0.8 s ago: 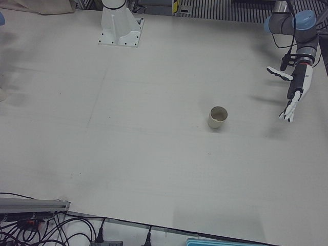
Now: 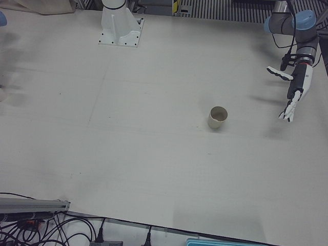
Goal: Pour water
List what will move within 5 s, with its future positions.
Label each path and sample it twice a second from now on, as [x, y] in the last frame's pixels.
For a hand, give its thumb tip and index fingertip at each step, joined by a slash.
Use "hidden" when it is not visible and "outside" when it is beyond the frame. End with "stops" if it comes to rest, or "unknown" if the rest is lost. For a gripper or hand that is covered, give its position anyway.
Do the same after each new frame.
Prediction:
white and black robot hand: [267, 68]/[284, 118] [267, 68]/[284, 118] [268, 67]/[284, 118] [265, 69]/[280, 119] [248, 79]/[258, 125] [231, 89]/[236, 132] [223, 94]/[225, 134] [220, 95]/[222, 135] [218, 96]/[218, 135] [214, 96]/[212, 132] [211, 96]/[208, 118]

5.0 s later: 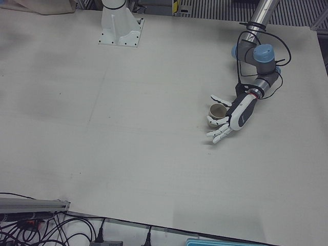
beige cup: [217, 115] [213, 114] [202, 111] [176, 105] [150, 100] [112, 86] [85, 74] [67, 63] [78, 68] [90, 74] [102, 79]
white and black robot hand: [211, 96]/[208, 117] [206, 101]/[203, 116] [193, 102]/[191, 113] [169, 96]/[165, 107] [145, 90]/[138, 102] [108, 77]/[99, 89] [82, 65]/[71, 77] [65, 54]/[53, 66] [76, 59]/[64, 71] [87, 64]/[76, 75] [99, 69]/[88, 80]

